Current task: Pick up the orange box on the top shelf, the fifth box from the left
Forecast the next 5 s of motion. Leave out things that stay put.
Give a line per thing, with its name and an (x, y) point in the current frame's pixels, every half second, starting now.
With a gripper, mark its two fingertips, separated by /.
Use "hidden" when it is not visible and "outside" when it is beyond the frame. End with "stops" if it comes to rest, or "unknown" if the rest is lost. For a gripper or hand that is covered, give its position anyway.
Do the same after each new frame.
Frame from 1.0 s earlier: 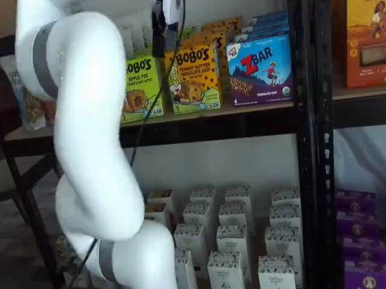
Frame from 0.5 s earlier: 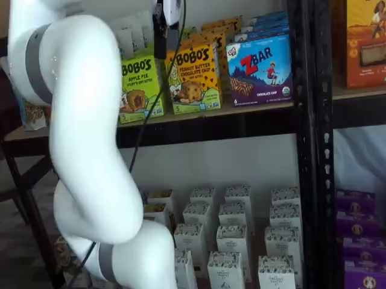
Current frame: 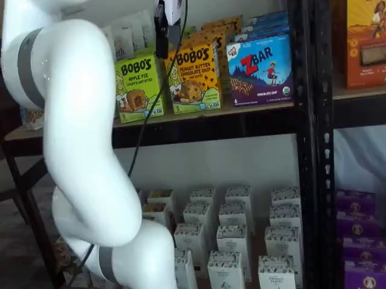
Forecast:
gripper: (164, 55)/(175, 43) (170, 49)/(180, 35) (176, 45)/(186, 29) (180, 44)/(189, 30) (181, 50)/(190, 38) (181, 57)/(190, 45) (181, 65)/(190, 53) (181, 70)/(190, 58) (180, 71)/(188, 60) stops

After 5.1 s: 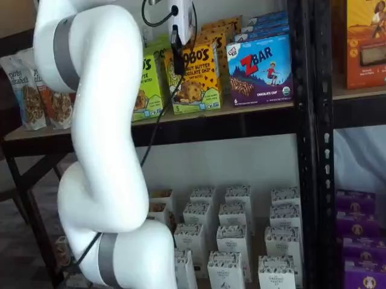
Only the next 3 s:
orange Bobo's peanut butter box: (193, 78) (193, 78) (193, 78) (193, 77) (193, 77) (192, 75) (184, 71)
gripper: (181, 71)/(187, 61) (180, 71)/(187, 61) (181, 71)/(186, 64) (181, 71)/(186, 63) (181, 70)/(185, 63) (180, 67)/(184, 61) (171, 62)/(175, 56)

